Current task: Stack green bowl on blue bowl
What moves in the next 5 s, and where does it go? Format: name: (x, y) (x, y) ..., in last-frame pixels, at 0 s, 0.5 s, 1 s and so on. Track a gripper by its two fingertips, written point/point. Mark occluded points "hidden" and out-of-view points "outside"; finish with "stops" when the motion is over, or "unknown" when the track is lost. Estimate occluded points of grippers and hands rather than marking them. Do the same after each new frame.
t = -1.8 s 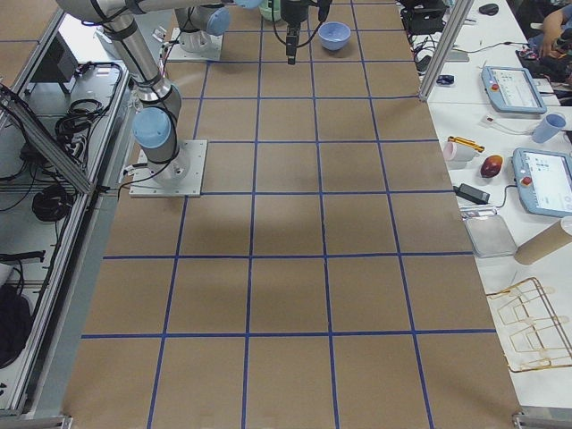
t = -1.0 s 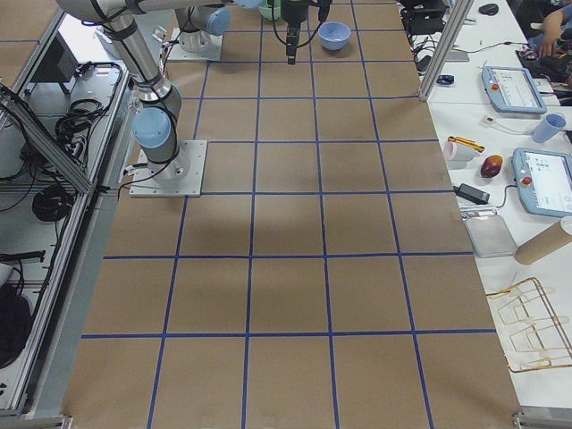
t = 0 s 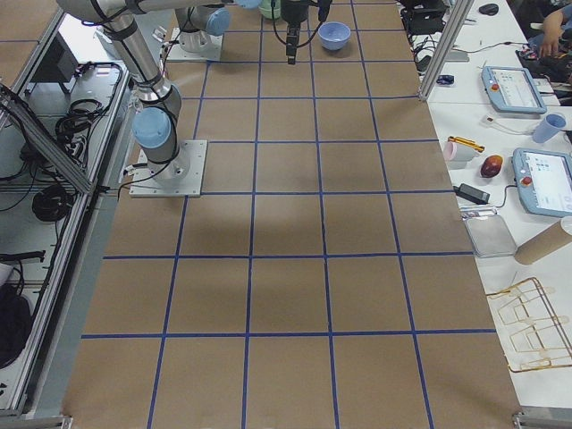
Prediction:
green bowl: (273, 7) hidden hidden hidden hidden hidden hidden (338, 13) (338, 16) (338, 19) (337, 24)
right gripper: (269, 3)/(268, 1) outside outside outside outside outside outside (333, 14)/(333, 12) (333, 17)/(333, 14) stops

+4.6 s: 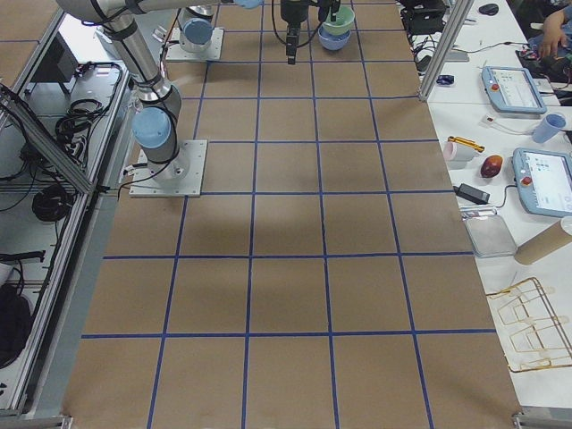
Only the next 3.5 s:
green bowl: (338, 20) (337, 25) (335, 31) stops

